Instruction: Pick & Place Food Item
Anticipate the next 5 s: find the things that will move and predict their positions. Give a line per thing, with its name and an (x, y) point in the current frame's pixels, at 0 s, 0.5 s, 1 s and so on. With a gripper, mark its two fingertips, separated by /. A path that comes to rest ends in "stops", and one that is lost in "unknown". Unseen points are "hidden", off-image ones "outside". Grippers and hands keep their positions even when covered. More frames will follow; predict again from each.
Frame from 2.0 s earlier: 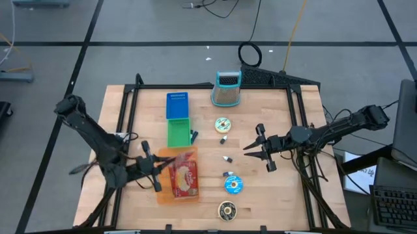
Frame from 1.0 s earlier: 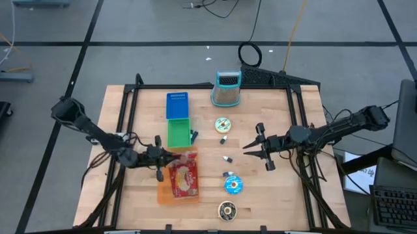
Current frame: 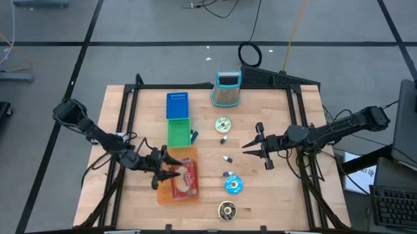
robot's left gripper: (182, 165)/(180, 175) (177, 151)/(175, 162) (179, 140)/(179, 150) (179, 127)/(182, 136) (180, 128)/(182, 137) (182, 129)/(185, 138) (182, 131)/(185, 142) (182, 132)/(185, 142) (182, 132)/(185, 141) (188, 130)/(191, 139) (221, 134)/(223, 146)
robot's right gripper: (243, 151)/(242, 147) (236, 147)/(236, 143) (231, 146)/(231, 143) (232, 145)/(232, 141) (248, 131)/(250, 129) (256, 139)/(261, 133) (257, 137)/(264, 132) (258, 139)/(264, 135) (259, 138)/(260, 136) (234, 136)/(235, 134) (229, 146)/(229, 143)

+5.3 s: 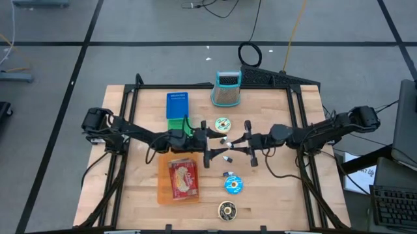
white USB stick: (228, 144) (229, 144) (229, 144) (229, 143) (229, 142) (229, 139) (218, 125) (192, 113) (186, 121) (181, 126) (178, 116)
robot's left gripper: (226, 135)/(228, 148) (229, 134)/(231, 146) (230, 134)/(232, 146) (231, 139)/(231, 145) (231, 140)/(231, 142) (231, 139)/(231, 142) (218, 123)/(219, 125) (192, 113)/(194, 114) (186, 122)/(187, 123) (181, 128)/(183, 129) (171, 103)/(173, 104)
robot's right gripper: (229, 148)/(229, 145) (230, 147)/(229, 144) (229, 147)/(229, 144) (229, 147)/(229, 143) (229, 147)/(229, 143) (230, 149)/(229, 143) (235, 147)/(234, 138) stops

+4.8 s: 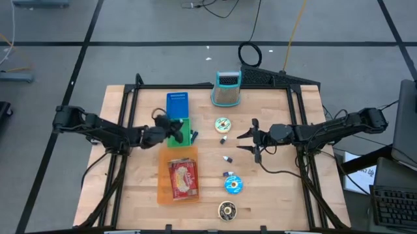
white USB stick: (181, 121) (175, 110) stops
robot's left gripper: (182, 120)/(183, 121) (172, 106)/(174, 107) (173, 104)/(175, 105) (170, 103)/(179, 105) (189, 110)/(192, 116) (190, 119)/(193, 127) (190, 123)/(194, 131) (191, 127)/(193, 135) stops
robot's right gripper: (237, 146)/(236, 138) (237, 146)/(236, 138) (237, 146)/(236, 138) (237, 146)/(236, 138) (236, 156)/(235, 149) (228, 173)/(226, 165) (207, 150)/(206, 142) (195, 137)/(194, 129) (194, 138)/(193, 130) (201, 141)/(199, 134) (202, 145)/(200, 139)

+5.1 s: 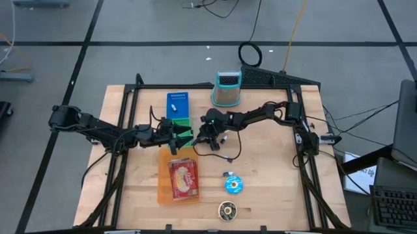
dark blue USB stick: (196, 141) (199, 139) (202, 138) (200, 134) (198, 129) (196, 129) (196, 129) (196, 129) (196, 127) (192, 120) (182, 110)
robot's left gripper: (191, 128)/(194, 137) (191, 128)/(194, 137) (191, 128)/(193, 136) (191, 126)/(193, 134) (190, 124)/(194, 134) (195, 125)/(200, 136) (195, 125)/(199, 135) (196, 127)/(199, 132) (197, 126)/(198, 129) (190, 116)/(192, 118) (183, 107)/(185, 108)
robot's right gripper: (201, 145)/(199, 140) (201, 144)/(200, 142) (203, 140)/(202, 137) (204, 127)/(203, 124) (202, 123)/(202, 120) (200, 126)/(200, 123) (200, 127)/(199, 124) (200, 127)/(199, 124) (200, 128)/(199, 123) (203, 123)/(202, 118) (213, 136)/(212, 132)

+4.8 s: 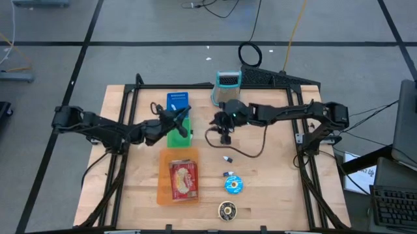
dark blue USB stick: (186, 111) (177, 108) (176, 106) (175, 105) (176, 106) (183, 107) stops
robot's left gripper: (185, 108)/(187, 110) (178, 105)/(181, 106) (176, 105)/(179, 106) (176, 106)/(181, 107) (178, 105)/(185, 108) (181, 106)/(188, 110) stops
robot's right gripper: (209, 130)/(209, 125) (219, 137)/(218, 132) (221, 135)/(221, 130) (221, 135)/(221, 130) (204, 138)/(203, 133) (193, 140)/(191, 130) (192, 139)/(190, 129) (191, 139)/(190, 129) (191, 138)/(191, 132) (191, 136)/(191, 134) (192, 134)/(191, 132)

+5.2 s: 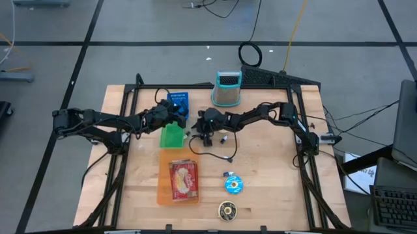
robot's right gripper: (192, 136)/(191, 129) (189, 142)/(186, 133) (191, 141)/(189, 132) (209, 143)/(208, 136) (203, 145)/(203, 137) (195, 148)/(196, 140) (191, 144)/(193, 137) (193, 141)/(194, 138) (198, 139)/(199, 137) (198, 138)/(196, 129) (192, 139)/(190, 130)

